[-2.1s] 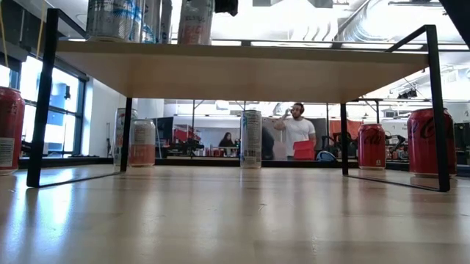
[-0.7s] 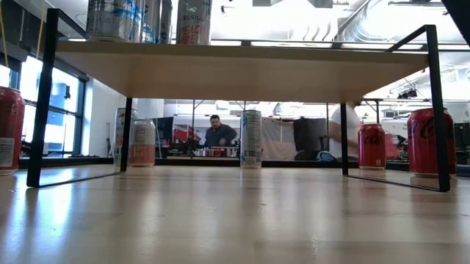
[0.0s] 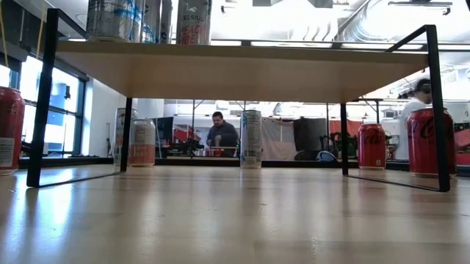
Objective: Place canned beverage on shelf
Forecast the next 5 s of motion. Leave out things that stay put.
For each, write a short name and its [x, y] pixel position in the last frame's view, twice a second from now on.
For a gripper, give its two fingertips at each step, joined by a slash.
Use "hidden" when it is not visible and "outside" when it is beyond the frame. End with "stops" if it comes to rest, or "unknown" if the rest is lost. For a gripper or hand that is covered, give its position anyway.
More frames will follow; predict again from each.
black robot gripper: outside [205, 33]/[221, 45] [195, 29]/[212, 41] [193, 29]/[211, 38] [192, 30]/[211, 35] [191, 29]/[210, 34] [189, 24]/[209, 31] outside outside outside [239, 104]/[256, 107]

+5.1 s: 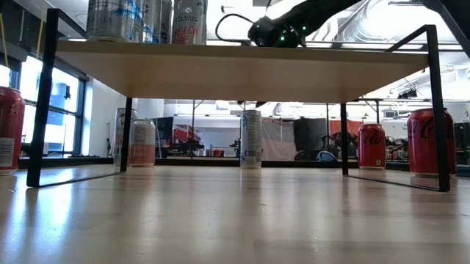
white Celsius peach can: [251, 139] [251, 139] [252, 139] [252, 139] hidden hidden hidden [219, 2] [214, 8] stops
black robot gripper: [239, 104]/[256, 107] [239, 111]/[258, 111] [240, 118]/[260, 116] [240, 122]/[261, 118] outside outside outside outside outside outside outside

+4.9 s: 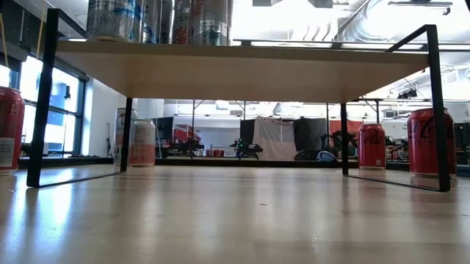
black robot gripper: outside [201, 0]/[235, 1] [201, 0]/[235, 2] [201, 1]/[235, 5] [201, 2]/[236, 8] stops

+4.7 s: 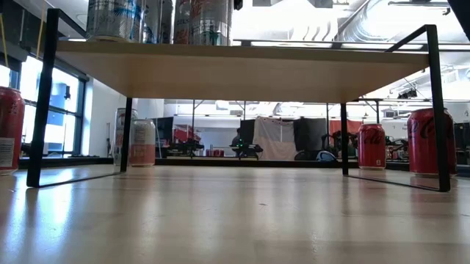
white Celsius peach can: [211, 8] [211, 8] [211, 8] [211, 8] [211, 8] [211, 8] [211, 8] [203, 6] [195, 5] [193, 4] [191, 5]

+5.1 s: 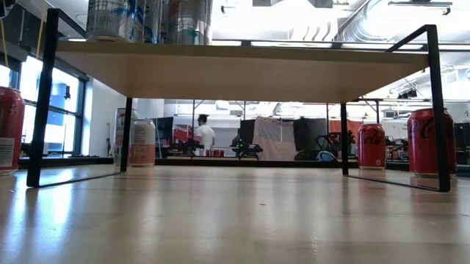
white Celsius peach can: [190, 5] [189, 6] [187, 8] [186, 9] [186, 9] [186, 9] [186, 9] [186, 10] [184, 11] stops
black robot gripper: outside outside outside [189, 1]/[217, 18] [190, 4]/[218, 21] [190, 9]/[219, 24] [188, 14]/[220, 28] [181, 12]/[211, 23] [174, 12]/[207, 24] [171, 12]/[205, 23] [168, 10]/[203, 23]

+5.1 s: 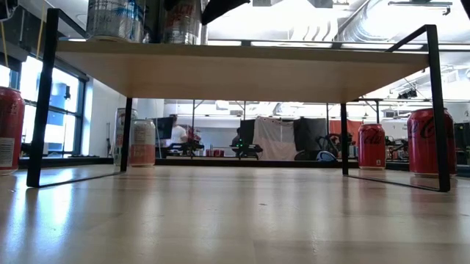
black robot gripper: [167, 10]/[203, 23] [170, 3]/[207, 18] [173, 0]/[211, 4] outside outside outside outside outside outside outside outside

